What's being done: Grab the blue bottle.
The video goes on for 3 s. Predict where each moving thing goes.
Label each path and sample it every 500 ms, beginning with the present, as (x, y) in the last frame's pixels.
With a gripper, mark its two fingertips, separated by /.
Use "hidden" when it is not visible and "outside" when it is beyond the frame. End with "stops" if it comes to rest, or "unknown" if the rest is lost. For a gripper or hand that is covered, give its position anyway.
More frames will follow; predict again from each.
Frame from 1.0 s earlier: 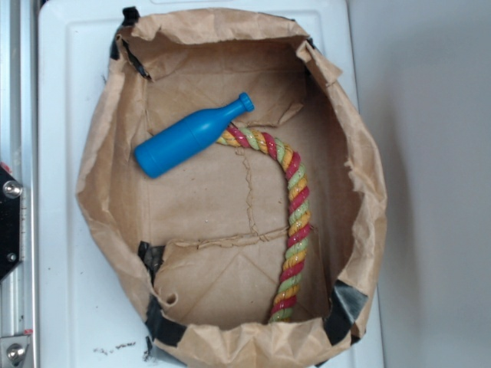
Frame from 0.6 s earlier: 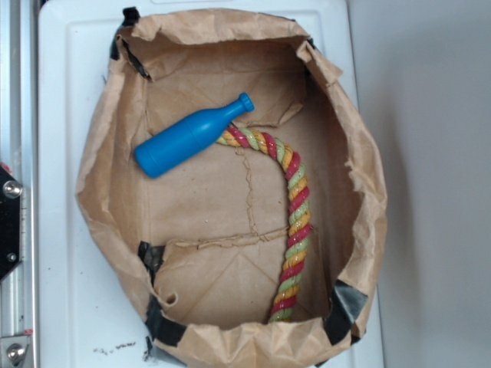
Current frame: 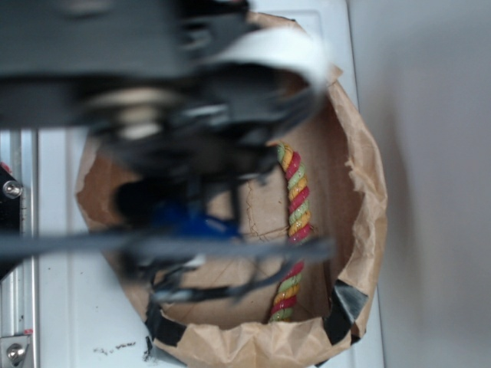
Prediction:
black robot gripper: (173, 241)/(180, 100) (177, 203)/(187, 84) (152, 198)/(157, 100) (164, 193)/(155, 101) (203, 182)/(172, 106) (197, 178)/(173, 113) (184, 178)/(170, 123)

